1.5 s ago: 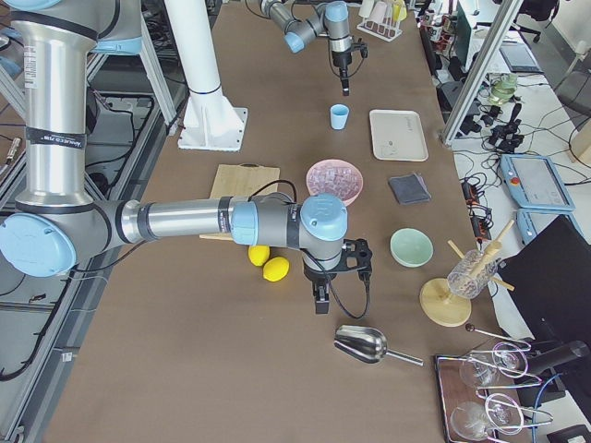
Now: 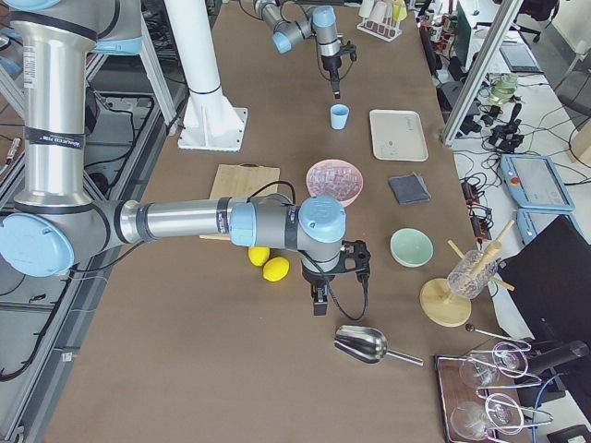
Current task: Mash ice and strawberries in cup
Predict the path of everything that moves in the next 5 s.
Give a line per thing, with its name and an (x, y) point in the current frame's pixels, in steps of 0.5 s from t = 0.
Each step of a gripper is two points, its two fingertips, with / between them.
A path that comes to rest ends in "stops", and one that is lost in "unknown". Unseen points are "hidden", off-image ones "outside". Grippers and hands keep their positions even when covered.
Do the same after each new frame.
metal muddler with black tip: (324, 35) (324, 35) (324, 35) (324, 35) (324, 35) (324, 35) (324, 35) (325, 35) (331, 34) (346, 32) (350, 48)
robot's left gripper: (336, 89)/(336, 99) (339, 56)/(339, 66) (337, 28)/(334, 37) (325, 23)/(322, 32) (322, 24)/(321, 32) (328, 28)/(326, 36) (331, 31)/(329, 38) (330, 34)/(329, 38) (333, 35)/(332, 38) (355, 32)/(354, 34) (378, 40)/(376, 42)

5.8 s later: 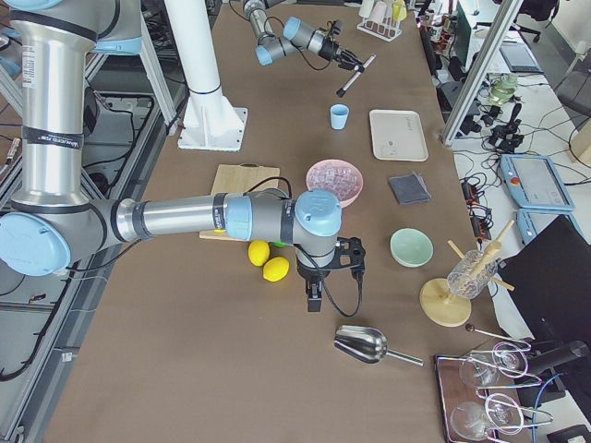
metal muddler with black tip: (356, 76) (351, 78) (352, 78) (354, 78) (352, 81) (351, 83) (350, 86) (352, 85) (353, 85) (354, 84) (350, 89)
robot's left gripper: (364, 69)/(363, 72) (359, 71)/(358, 74) (360, 72)/(359, 75) (360, 70)/(360, 73) (355, 68)/(355, 72) (355, 72)/(355, 77) (356, 77)/(356, 81) (355, 82)/(355, 86) (354, 85)/(355, 89) (360, 76)/(361, 80) (356, 84)/(356, 88)
robot's right gripper: (311, 273)/(313, 306) (307, 275)/(312, 307) (304, 277)/(309, 310) (301, 279)/(305, 312) stops

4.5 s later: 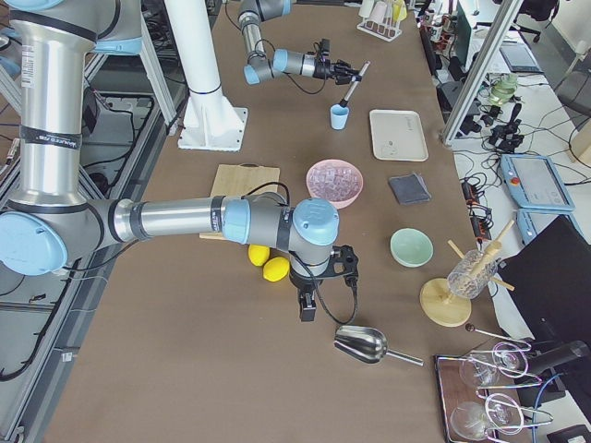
metal muddler with black tip: (355, 84) (350, 89) (345, 94) (351, 84) (359, 72) (358, 47) (350, 26) (336, 26) (325, 26) (324, 31) (324, 32)
robot's left gripper: (360, 76)/(361, 80) (356, 83)/(356, 87) (353, 88)/(353, 91) (361, 77)/(361, 81) (369, 66)/(368, 68) (377, 41)/(377, 43) (351, 30)/(351, 32) (333, 29)/(332, 31) (331, 26)/(331, 29) stops

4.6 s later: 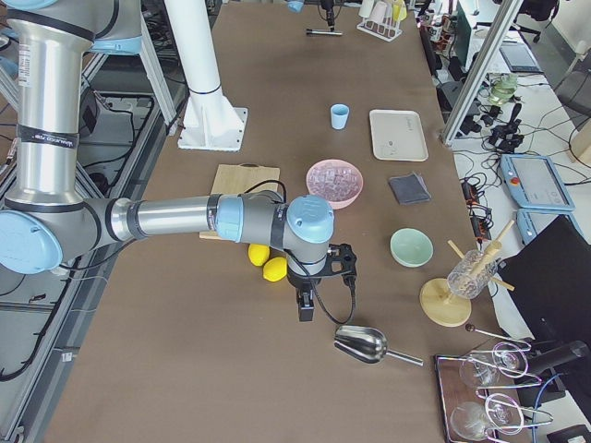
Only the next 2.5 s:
robot's left gripper: (332, 26)/(331, 30) (333, 22)/(332, 30) outside/(343, 2) outside stops

